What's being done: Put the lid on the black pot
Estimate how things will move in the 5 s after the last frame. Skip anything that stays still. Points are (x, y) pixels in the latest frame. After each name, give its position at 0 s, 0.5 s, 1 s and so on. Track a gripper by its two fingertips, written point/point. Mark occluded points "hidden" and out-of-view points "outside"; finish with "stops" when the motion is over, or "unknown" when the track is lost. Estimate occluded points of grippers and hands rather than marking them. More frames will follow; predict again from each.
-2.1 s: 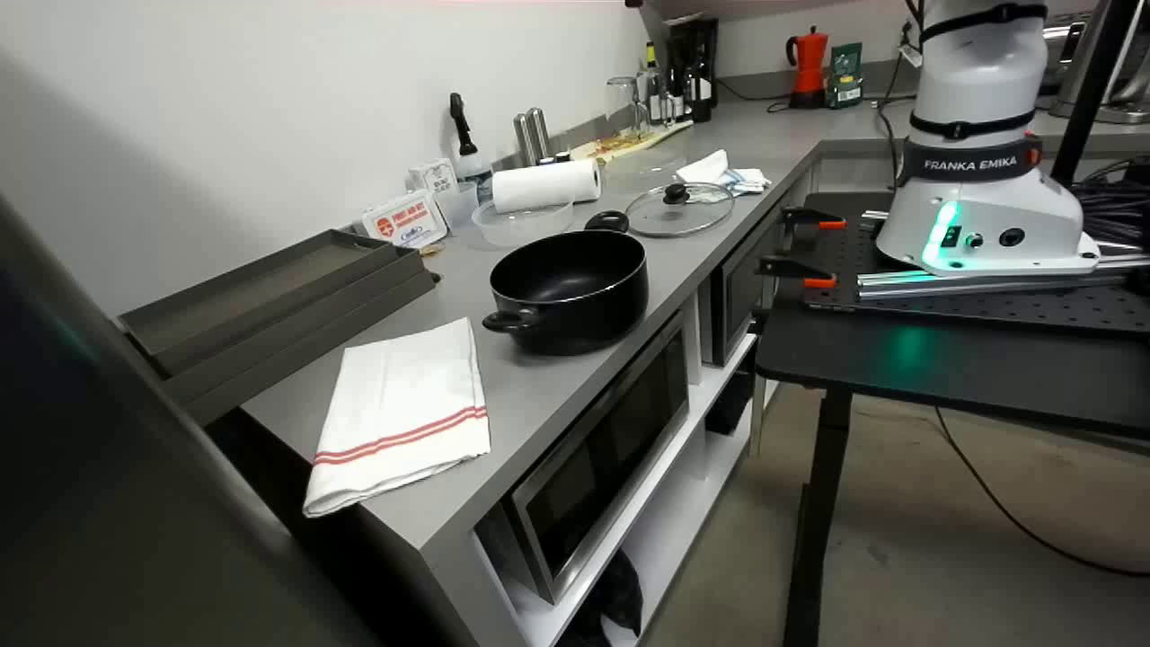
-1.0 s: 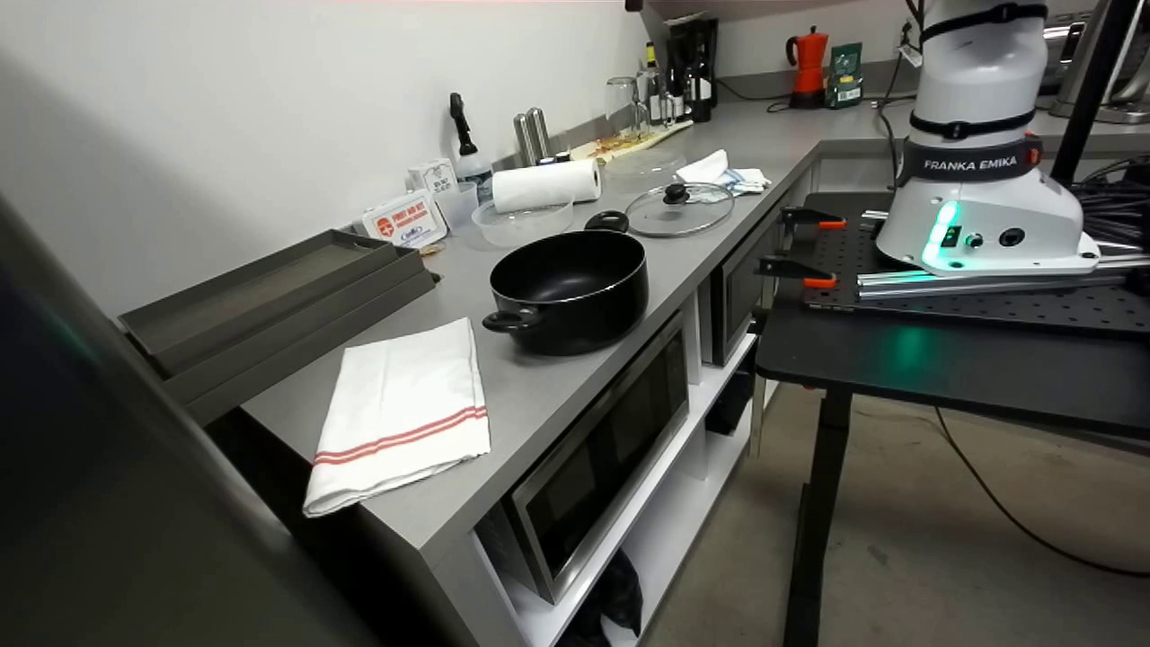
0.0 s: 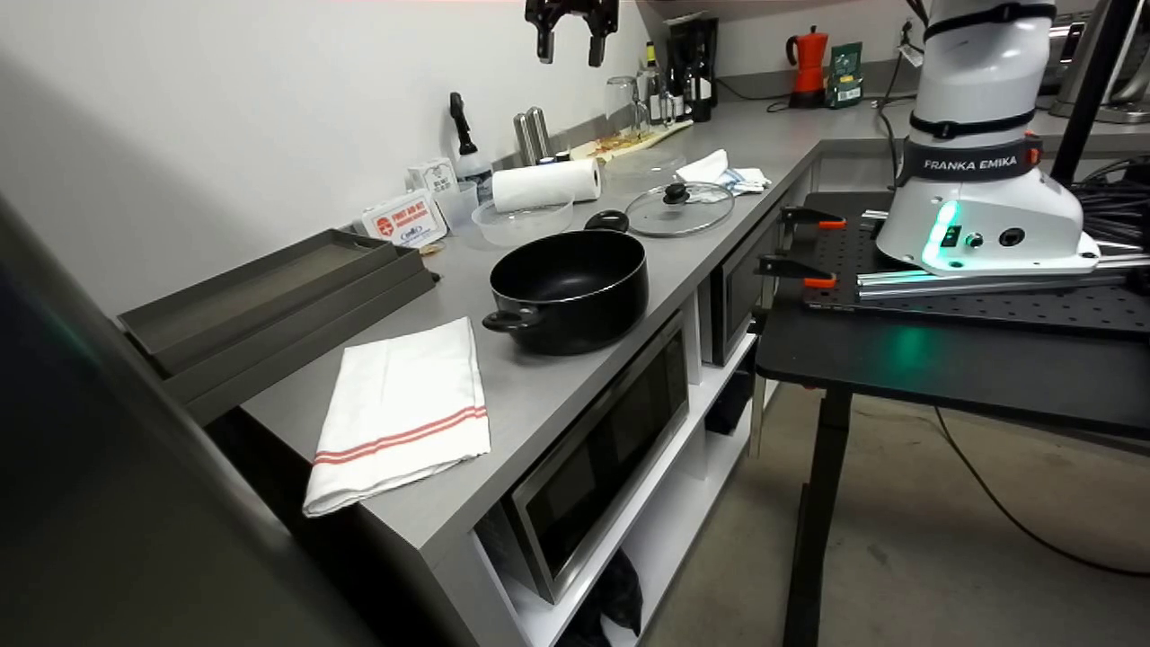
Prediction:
gripper: (592, 68)/(547, 66) (602, 76)/(555, 79) (617, 87)/(570, 90) (625, 104)/(581, 106) (631, 122)/(591, 124) (646, 140)/(608, 143) (666, 150)/(629, 153) (683, 167)/(646, 171) (694, 179)/(659, 184) (694, 188)/(661, 192) (691, 191)/(661, 195)

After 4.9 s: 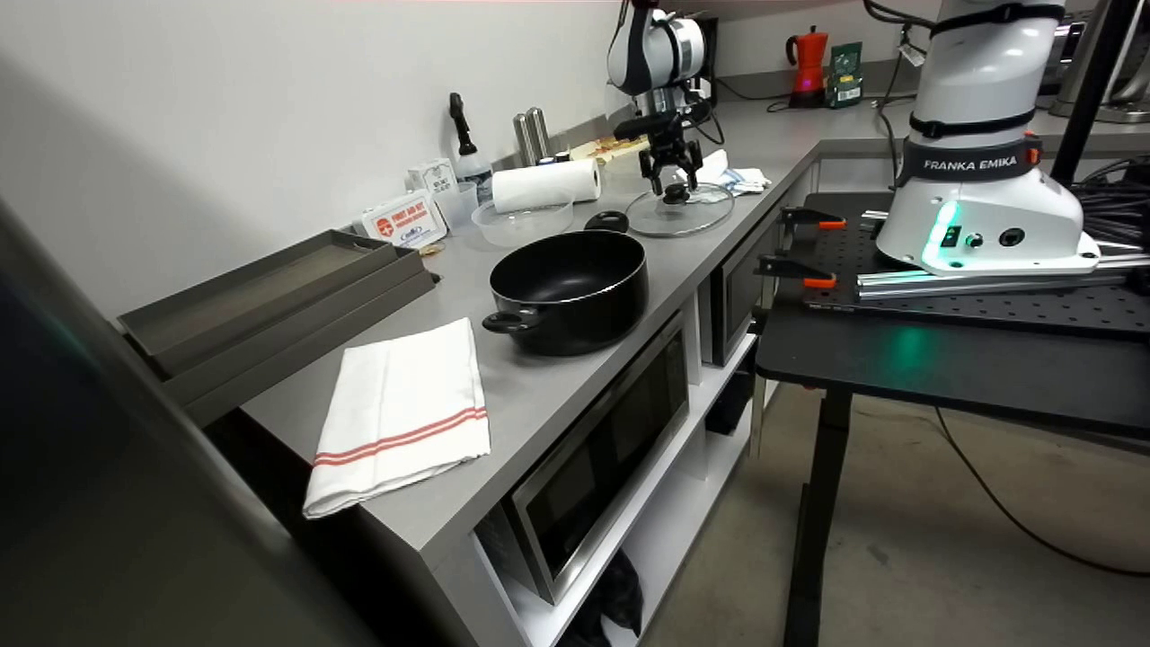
glass lid with black knob: (679, 208) (677, 207) (671, 201) (657, 182) (635, 153) (603, 145) (570, 158) (537, 172) (532, 192) (547, 215) (553, 234)
gripper: (692, 191)/(660, 195) (683, 192)/(664, 194) (681, 191)/(663, 192) (667, 166)/(649, 165) (648, 134)/(629, 131) (615, 125)/(593, 124) (583, 123)/(560, 123) (546, 148)/(520, 149) (541, 168)/(513, 173) (553, 190)/(525, 198) (561, 208)/(532, 217)

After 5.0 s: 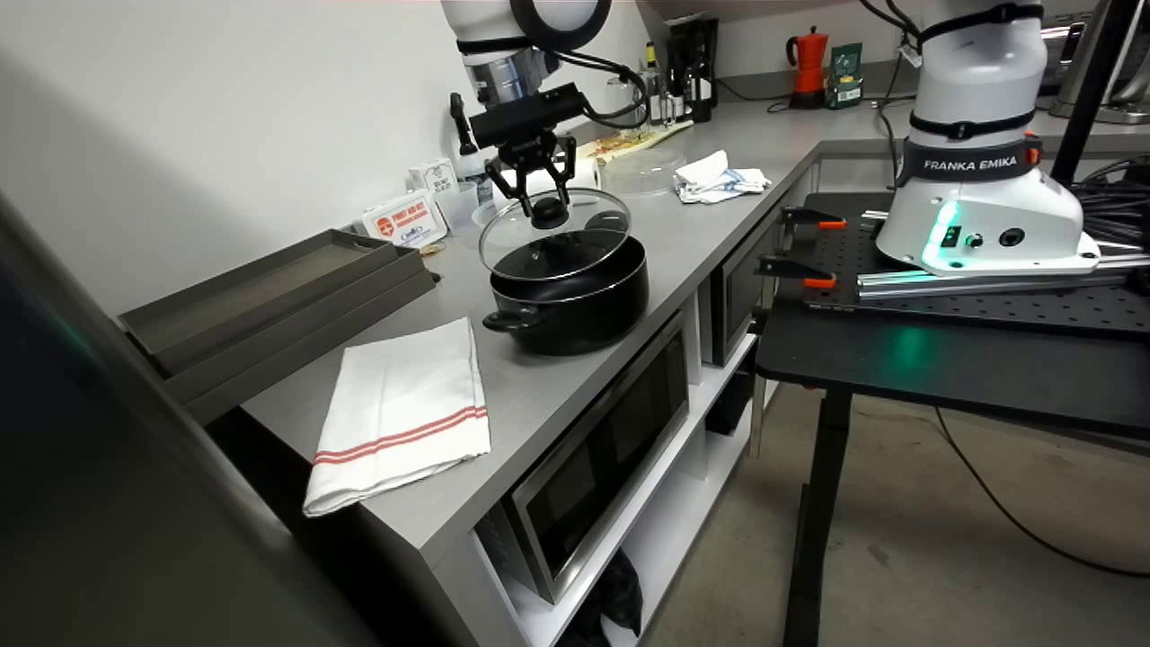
glass lid with black knob: (553, 234) (554, 243) (559, 252) (563, 253) (562, 256) (562, 260) stops
gripper: (561, 208)/(532, 217) (560, 217)/(531, 226) (565, 224)/(536, 233) (570, 224)/(541, 233) (569, 224)/(540, 232) (571, 229)/(542, 237) (576, 233)/(547, 241) (576, 233)/(547, 241) (576, 235)/(547, 243) (576, 236)/(547, 245) (581, 231)/(538, 243)

